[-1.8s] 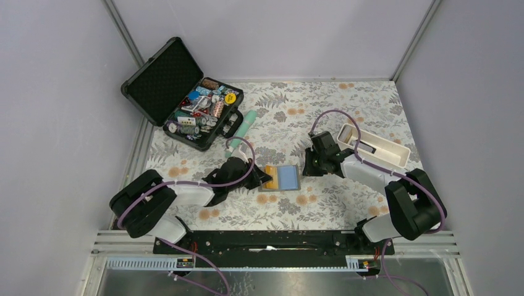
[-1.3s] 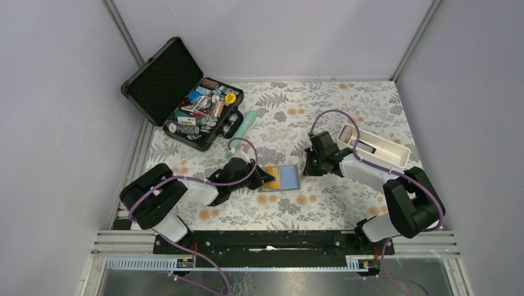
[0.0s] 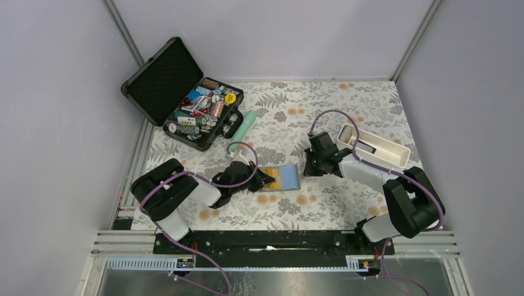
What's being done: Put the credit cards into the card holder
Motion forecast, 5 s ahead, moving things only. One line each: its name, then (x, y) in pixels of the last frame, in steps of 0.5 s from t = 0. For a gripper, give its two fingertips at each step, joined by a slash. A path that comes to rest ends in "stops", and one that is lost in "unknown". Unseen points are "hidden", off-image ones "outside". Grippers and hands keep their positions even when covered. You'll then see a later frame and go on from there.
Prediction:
robot's left gripper: (274, 179)/(274, 179) (275, 179)/(275, 179) (277, 178)/(277, 178) (279, 178)/(279, 178) (279, 179)/(280, 178) (277, 178)/(285, 175) (277, 178)/(291, 175) (274, 179)/(293, 175) (271, 181)/(291, 177) (274, 182)/(295, 180) (275, 183)/(297, 182)

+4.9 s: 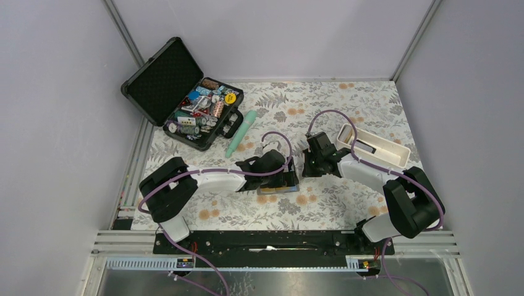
robot's left gripper: (276, 183)/(298, 181) (272, 184)/(294, 183) (273, 184)/(295, 183) (277, 183)/(299, 182) (278, 182)/(300, 181) (281, 181)/(301, 180) (283, 183)/(303, 182) (275, 176)/(297, 176) (255, 179)/(276, 177) (257, 179)/(274, 177) (259, 180)/(273, 178)
robot's right gripper: (304, 174)/(304, 174) (304, 174)/(304, 174) (304, 175)/(304, 175) (305, 175)/(305, 175) (305, 175)/(305, 175) (305, 175)/(305, 175) (305, 175)/(305, 175) (305, 173)/(314, 172) (298, 168)/(301, 168) (294, 175)/(297, 175) (294, 177)/(297, 177)

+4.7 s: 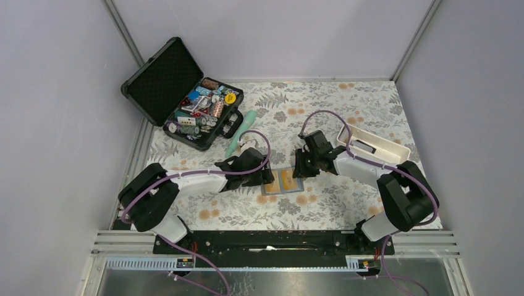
orange credit card: (289, 180) (289, 180) (286, 180) (283, 180) (280, 181) stops
robot's left gripper: (257, 180)/(273, 178) (261, 180)/(272, 178) (263, 179)/(271, 178) (263, 179)/(271, 178) (264, 179)/(271, 178) (264, 179)/(271, 178) (260, 181)/(268, 180) (254, 182)/(262, 180) (242, 168)/(261, 163) (194, 141)/(216, 133) (181, 146)/(205, 139)
robot's right gripper: (294, 176)/(297, 176) (294, 177)/(297, 177) (292, 178)/(294, 177) (288, 177)/(289, 177) (284, 176)/(285, 176) (278, 178)/(281, 178) (274, 178)/(280, 178) (273, 179)/(279, 179) (288, 155)/(304, 153) (329, 133)/(349, 138) (335, 126)/(354, 131)

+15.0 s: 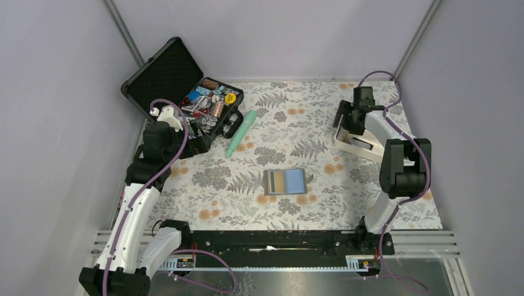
white rectangular tray: (371, 147) (371, 147) (370, 147) (370, 147) (367, 145) (362, 141) stops
orange credit card: (344, 136) (342, 136) (341, 135) (340, 134) (339, 133) (339, 132) (343, 133) (334, 136) (303, 166) (290, 175) (288, 176)
robot's left gripper: (188, 144)/(211, 139) (189, 145)/(211, 139) (189, 145)/(211, 139) (189, 145)/(211, 139) (190, 145)/(212, 139) (190, 145)/(212, 139) (192, 147)/(213, 141) (220, 166)/(239, 161) (247, 180)/(263, 175) (250, 182)/(264, 178) (256, 180)/(269, 176)
robot's right gripper: (334, 126)/(349, 131) (331, 131)/(347, 136) (333, 133)/(344, 137) (336, 129)/(344, 131) (339, 129)/(342, 130) (341, 128)/(341, 128) (350, 127)/(350, 127) (336, 132)/(336, 132) (299, 171)/(299, 171) (293, 170)/(293, 170) (291, 172)/(291, 172)

